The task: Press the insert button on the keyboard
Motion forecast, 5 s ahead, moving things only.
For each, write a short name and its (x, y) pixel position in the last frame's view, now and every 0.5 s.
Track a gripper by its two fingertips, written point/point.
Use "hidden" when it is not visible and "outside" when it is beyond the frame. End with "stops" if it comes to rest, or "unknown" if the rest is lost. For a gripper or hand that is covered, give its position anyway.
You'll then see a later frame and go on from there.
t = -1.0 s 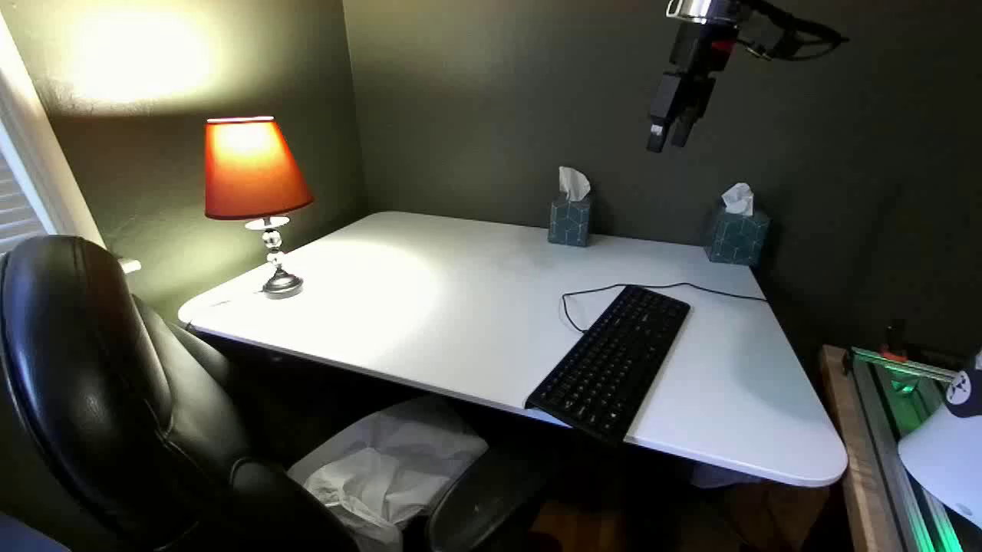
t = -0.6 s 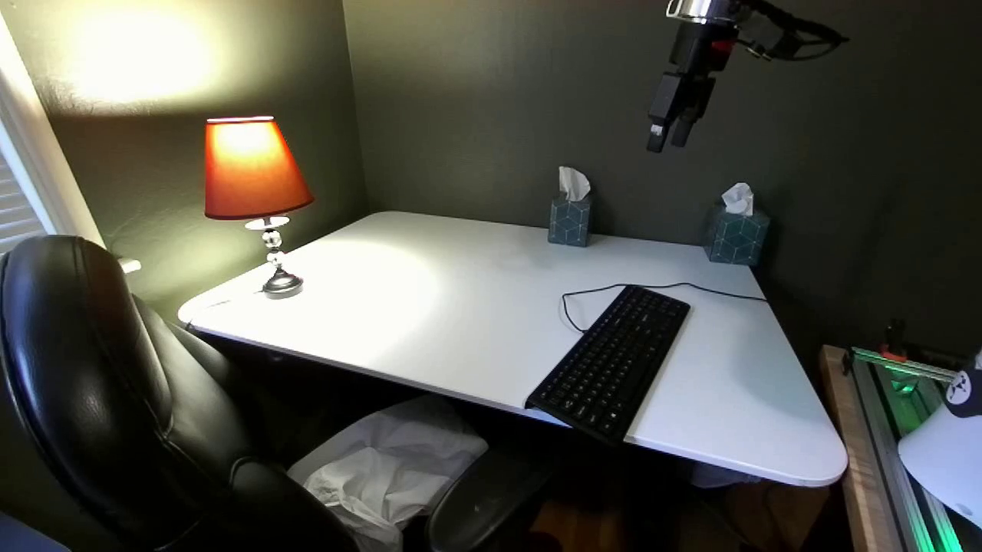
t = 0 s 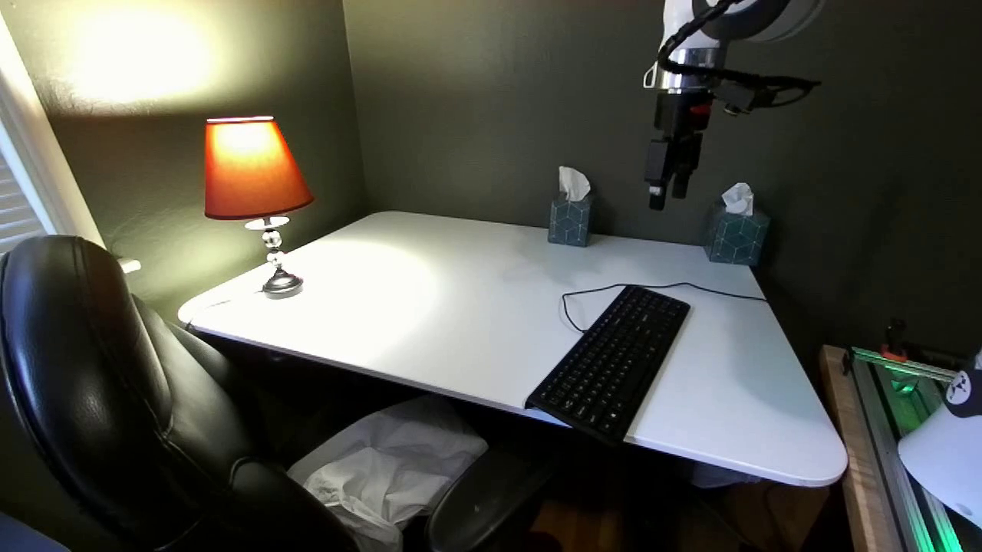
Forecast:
gripper: (678, 198)/(658, 210) (679, 238)/(664, 256) (671, 276)/(664, 286) (657, 293)/(657, 293) (650, 298)/(650, 299) (644, 302)/(644, 302) (640, 306)/(640, 306) (633, 311)/(633, 311) (628, 313)/(628, 313) stops

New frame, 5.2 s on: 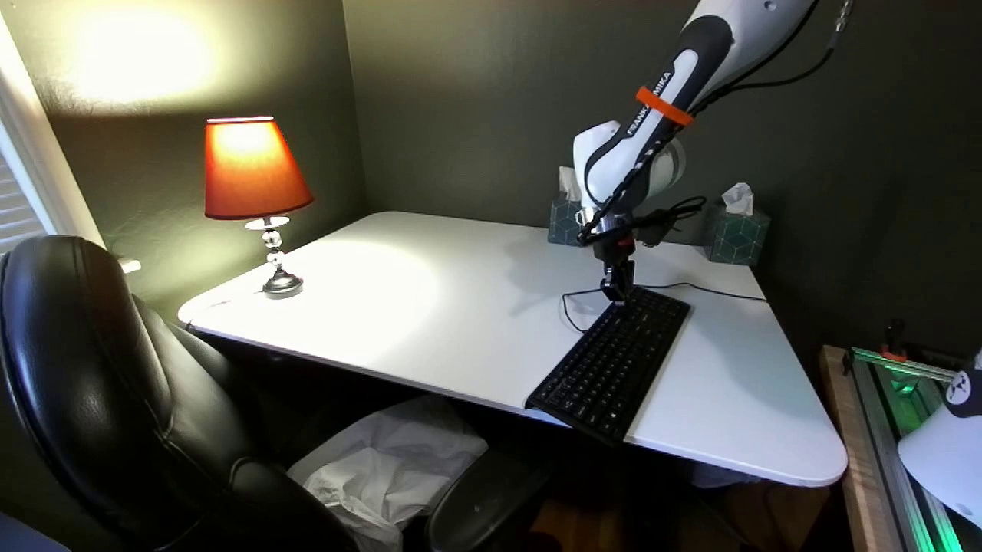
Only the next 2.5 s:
gripper: (625, 314)/(625, 314) (625, 314)/(625, 314) (622, 307)/(621, 307) (624, 293)/(617, 304) (627, 280)/(615, 299) (627, 276)/(615, 295)

